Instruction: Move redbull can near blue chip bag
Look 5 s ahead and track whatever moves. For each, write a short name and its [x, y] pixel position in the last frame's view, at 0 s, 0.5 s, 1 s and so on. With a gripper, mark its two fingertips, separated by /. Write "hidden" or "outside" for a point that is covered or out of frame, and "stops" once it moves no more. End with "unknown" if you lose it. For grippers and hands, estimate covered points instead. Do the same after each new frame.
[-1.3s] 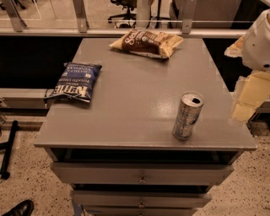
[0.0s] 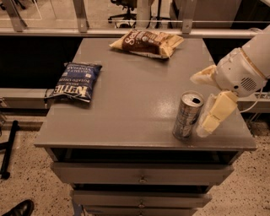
silver Red Bull can: [187, 116] [187, 116] [187, 113] [187, 111] [187, 109] [188, 106] [192, 93] [191, 94] [172, 87] [145, 75] [126, 73]
white robot gripper with yellow fingers: [201, 134]/[192, 79] [190, 138]/[180, 84] [185, 139]/[175, 86] [183, 138]/[175, 87] [178, 129]/[175, 91] [175, 117]/[175, 94] [178, 101]/[178, 84] [177, 103]/[177, 86] [159, 96]/[159, 79] [132, 85]/[133, 69] [114, 80]/[116, 66]

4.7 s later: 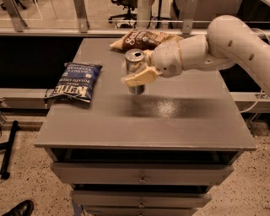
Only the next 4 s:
silver Red Bull can: [136, 72] [123, 72] [112, 69] [113, 69] [111, 69] [110, 69] [106, 69] stops
white robot gripper with yellow fingers: [124, 81]/[124, 66] [111, 79]/[113, 65] [100, 75]/[103, 62] [101, 75]/[104, 62] [99, 74]/[103, 62] [98, 75]/[101, 62] [95, 78]/[99, 59] [93, 86]/[102, 50] [100, 85]/[108, 47]

